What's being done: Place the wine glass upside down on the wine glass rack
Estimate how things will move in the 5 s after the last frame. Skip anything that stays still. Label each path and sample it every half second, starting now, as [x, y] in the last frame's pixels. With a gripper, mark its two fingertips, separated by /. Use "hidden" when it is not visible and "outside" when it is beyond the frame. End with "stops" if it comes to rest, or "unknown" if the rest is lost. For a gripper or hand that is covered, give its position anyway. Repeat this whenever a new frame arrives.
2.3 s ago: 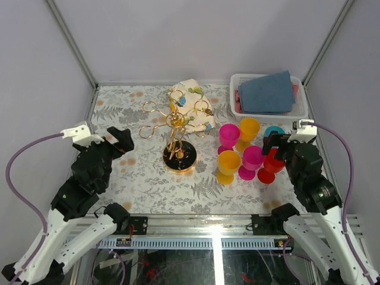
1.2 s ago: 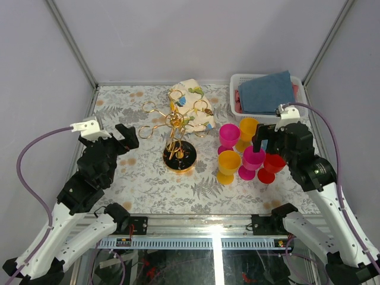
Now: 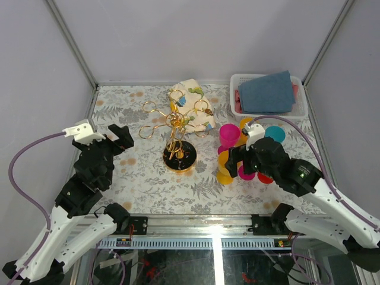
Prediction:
yellow plastic wine glass: [228, 166] [228, 166] [228, 166] [228, 166] [228, 165] [231, 154] [240, 127] [248, 105] [242, 99] [227, 99] [212, 99]
robot's left gripper: [105, 135]/[128, 126] [106, 135]/[129, 127] [106, 135]/[129, 127] [107, 135]/[130, 127] [106, 135]/[129, 127] [104, 135]/[126, 127] [107, 114]/[131, 110] [140, 100]/[163, 103] [173, 98]/[191, 104] [184, 95]/[190, 98] [185, 94]/[185, 94]
robot's right gripper: [225, 164]/[245, 156] [224, 171]/[246, 166] [218, 175]/[240, 171] [218, 170]/[240, 167] [217, 163]/[239, 162] [219, 162]/[238, 159] [228, 131]/[249, 128] [243, 104]/[267, 102] [230, 99]/[251, 93] [210, 102]/[227, 94] [208, 107]/[228, 97]

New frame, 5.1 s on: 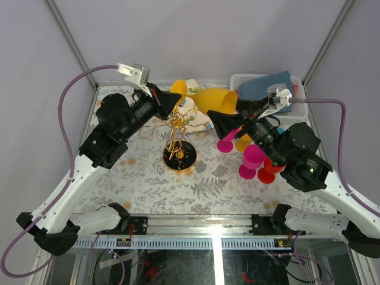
yellow plastic wine glass: [208, 99] [191, 108] [201, 142] [215, 181] [214, 185] [207, 179] [195, 166] [185, 158] [180, 158] [181, 157] [171, 150]
robot's left gripper: [179, 92]/[179, 92] [161, 95]/[161, 95] [181, 120]/[181, 120] [204, 151]/[204, 151] [204, 155]/[204, 155] [203, 155]/[204, 156] [182, 127]/[193, 147] [182, 128]/[199, 147] [192, 137]/[197, 141] [197, 138]/[198, 139] [186, 134]/[187, 135]
robot's right gripper: [209, 110]/[229, 99] [237, 114]/[260, 100] [231, 126]/[251, 107] [214, 147]/[223, 126] [206, 159]/[209, 142] [205, 156]/[205, 156] [210, 139]/[210, 139] [202, 125]/[202, 125] [197, 127]/[197, 127] [198, 128]/[198, 128] [196, 139]/[205, 118]

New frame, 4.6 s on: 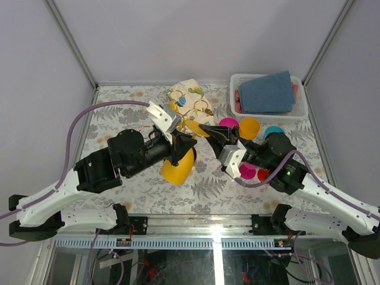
yellow plastic wine glass: [182, 156] [166, 148] [130, 145] [130, 146] [130, 148] [130, 149] [131, 150] [149, 157] [164, 164] [169, 162] [165, 149]
gold wine glass rack with black base: [178, 132] [178, 132] [178, 132] [178, 132] [178, 132] [178, 132] [183, 124] [192, 115] stops
robot's left gripper: [197, 138]/[197, 139] [176, 131]/[177, 131] [135, 126]/[136, 127] [131, 128]/[132, 129] [135, 131]/[136, 131] [136, 132]/[137, 132] [137, 132]/[138, 132] [155, 143]/[156, 144] [172, 153]/[173, 154] [178, 152]/[179, 152] [165, 136]/[166, 136]
robot's right gripper: [198, 129]/[199, 126] [198, 140]/[207, 119] [184, 125]/[199, 108] [162, 122]/[177, 109] [165, 120]/[174, 113] [168, 117]/[173, 113] [175, 108]/[180, 104] [188, 94]/[193, 91] [186, 96]/[191, 92] [185, 100]/[198, 91] [197, 104]/[213, 93]

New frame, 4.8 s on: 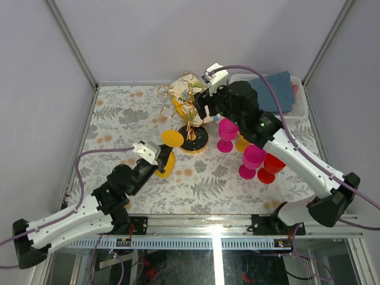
yellow plastic wine glass: [167, 155] [159, 137] [151, 119] [161, 119] [164, 117] [167, 119] [171, 122] [174, 123] [176, 123] [175, 124] [173, 127]
robot's left gripper: [173, 145]/[174, 145] [150, 118]/[151, 119] [154, 107]/[155, 108] [165, 109]/[165, 110] [167, 104]/[167, 105] [171, 108]/[172, 109] [176, 112]/[177, 113] [177, 114]/[178, 115] [180, 114]/[180, 115] [179, 115]/[179, 116] [177, 118]/[178, 119]
robot's right gripper: [193, 102]/[208, 91] [208, 110]/[225, 99] [210, 117]/[227, 106] [209, 118]/[225, 107] [203, 121]/[219, 110] [200, 120]/[216, 110] [199, 120]/[214, 110] [199, 120]/[214, 110] [197, 119]/[212, 109] [195, 118]/[210, 109] [194, 117]/[209, 107]

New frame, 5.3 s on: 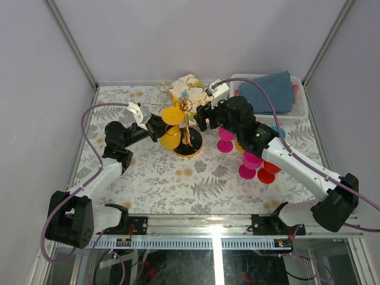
yellow plastic wine glass: [171, 129] [172, 131] [173, 132] [172, 132] [171, 131] [170, 130] [171, 131] [162, 130] [155, 131] [158, 144] [163, 155]
robot's left gripper: [177, 120]/[177, 121] [175, 125]/[175, 126] [177, 125]/[177, 126] [179, 123]/[179, 124] [178, 126]/[178, 127] [178, 125]/[178, 126] [177, 123]/[177, 123] [169, 119]/[169, 120] [155, 120]/[156, 120] [163, 133]/[164, 134] [171, 151]/[171, 152]
robot's right gripper: [194, 117]/[209, 107] [193, 116]/[208, 106] [193, 116]/[208, 106] [195, 115]/[210, 106] [194, 116]/[209, 106] [194, 116]/[209, 105] [193, 115]/[209, 105] [191, 114]/[206, 105] [192, 114]/[209, 103] [194, 114]/[211, 96] [184, 151]/[184, 124]

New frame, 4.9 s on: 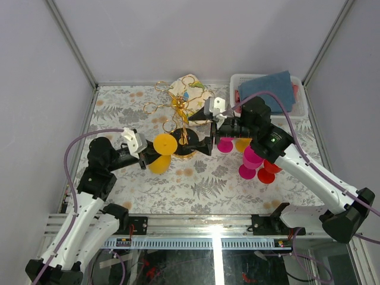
yellow plastic wine glass: [161, 154] [166, 159] [168, 161] [169, 160] [171, 158] [172, 158] [173, 158] [174, 158] [174, 157] [173, 154] [159, 144]
robot's left gripper: [170, 149]/[170, 150] [175, 154]/[176, 155] [179, 158]/[179, 159] [179, 157]/[180, 158] [178, 152]/[180, 163] [181, 152]/[181, 162] [180, 151]/[182, 163] [180, 148]/[183, 161] [184, 154]/[184, 154] [182, 149]/[182, 150] [166, 136]/[166, 136]
robot's right gripper: [185, 145]/[188, 120] [175, 167]/[171, 141] [175, 170]/[171, 144] [174, 166]/[171, 145] [174, 164]/[173, 142] [174, 165]/[173, 143] [174, 165]/[173, 142] [174, 165]/[173, 141] [175, 165]/[174, 142] [180, 161]/[183, 133] [189, 151]/[198, 126]

